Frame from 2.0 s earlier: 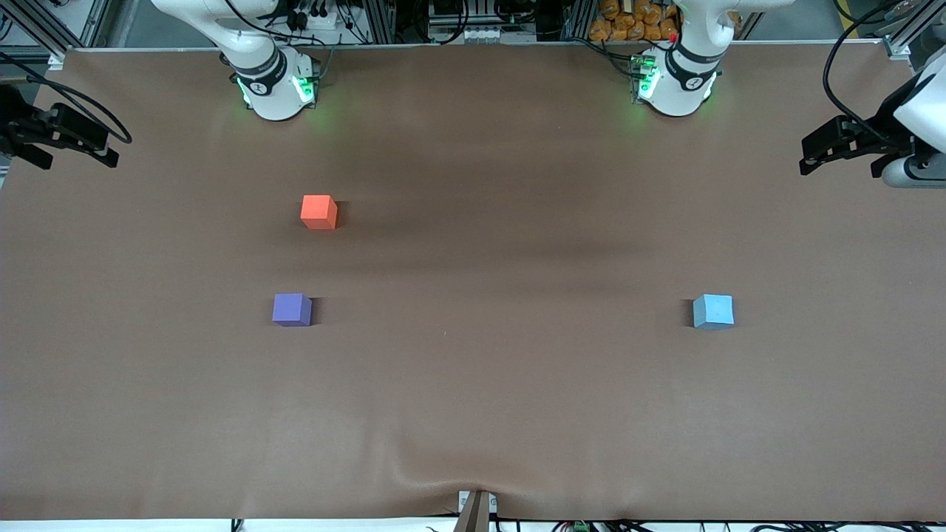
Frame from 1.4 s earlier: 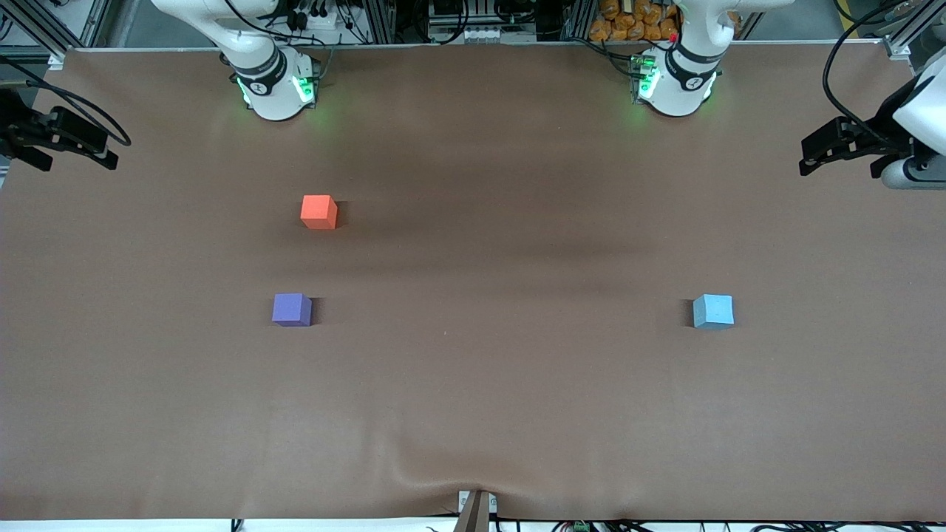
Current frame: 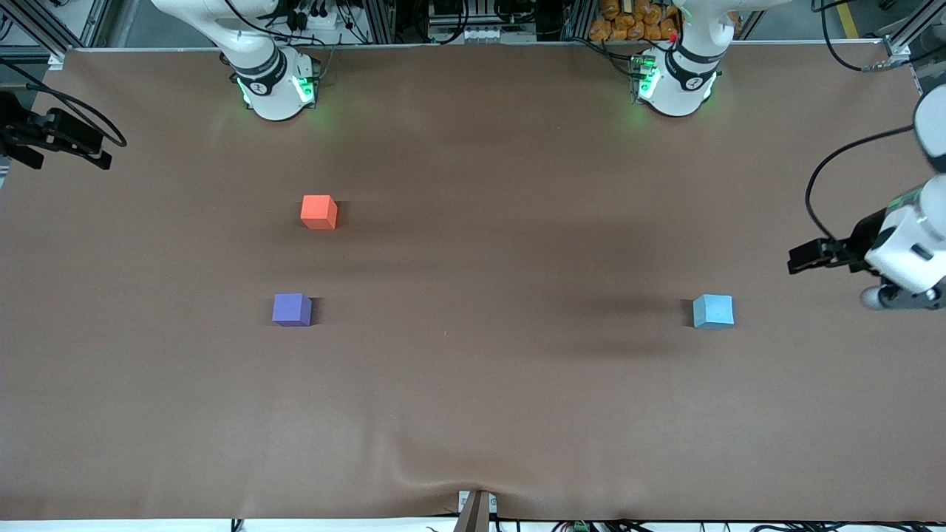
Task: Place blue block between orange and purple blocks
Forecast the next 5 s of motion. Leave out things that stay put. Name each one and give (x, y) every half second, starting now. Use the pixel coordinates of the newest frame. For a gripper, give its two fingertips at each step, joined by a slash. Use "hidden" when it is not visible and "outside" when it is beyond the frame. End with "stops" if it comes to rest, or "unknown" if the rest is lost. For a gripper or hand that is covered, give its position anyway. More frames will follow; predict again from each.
light blue block: (714, 310) (714, 310) (714, 310) (714, 310) (714, 310) (714, 310) (731, 309) (691, 290) (584, 257) hidden hidden
robot's left gripper: (792, 270)/(847, 268) (749, 303)/(798, 302) (704, 304)/(747, 306) (695, 311)/(736, 312) (693, 315)/(732, 316) (700, 318)/(725, 319) (720, 316)/(746, 316) (684, 297)/(713, 296) (574, 261)/(601, 258) (482, 221)/(507, 218) (441, 201)/(464, 198)

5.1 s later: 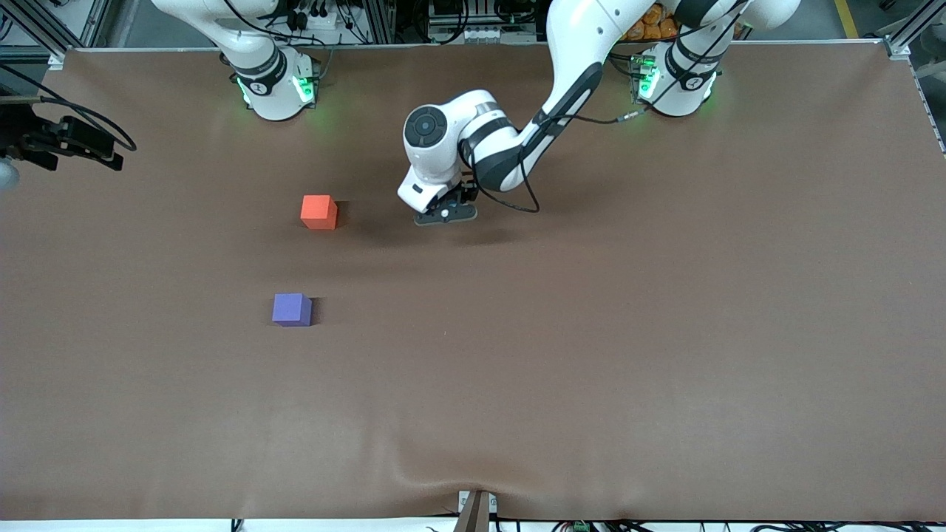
light blue block: hidden hidden hidden (452, 219) (452, 219) (452, 219) (452, 219) (451, 219) (412, 218) (374, 217) (334, 221)
robot's left gripper: (438, 205)/(460, 202) (430, 216)/(462, 213) (444, 229)/(488, 222) (529, 260)/(577, 250) (639, 265)/(691, 255) (720, 234)/(776, 225) (769, 214)/(827, 207) (763, 205)/(820, 200) (774, 206)/(831, 199) (778, 185)/(837, 186) (772, 181)/(832, 180)
robot's right gripper: (57, 164)/(118, 164) (62, 169)/(123, 169) (74, 178)/(133, 178) (174, 202)/(223, 194) (287, 204)/(335, 203) (407, 212)/(449, 210) (432, 211)/(470, 209) (425, 221)/(463, 220) (433, 221)/(469, 219) (431, 218)/(453, 217) (287, 220)/(310, 220)

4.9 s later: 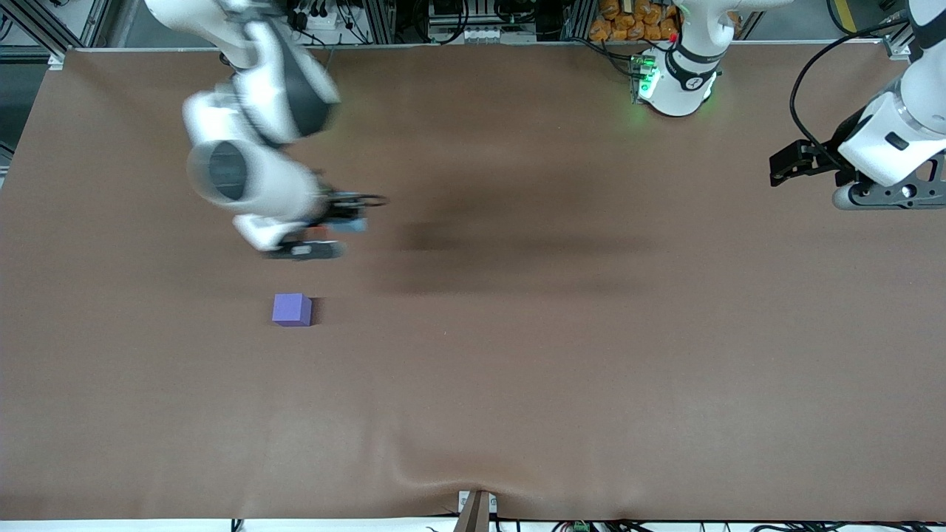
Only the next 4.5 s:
light blue block: (346, 216) (299, 234) (293, 244) (299, 251) (306, 258) stops
robot's left gripper: (774, 182)/(833, 181) (784, 178)/(844, 177) (793, 168)/(855, 168) (790, 172)/(851, 172) (790, 184)/(853, 188) (796, 180)/(861, 188) stops
robot's right gripper: (328, 216)/(352, 215) (269, 236)/(291, 237) (285, 251)/(305, 252) (288, 260)/(308, 261) (292, 262)/(312, 263) (294, 262)/(313, 264) (268, 249)/(309, 251) (143, 249)/(197, 252) (93, 196)/(154, 197) (112, 180)/(172, 180)

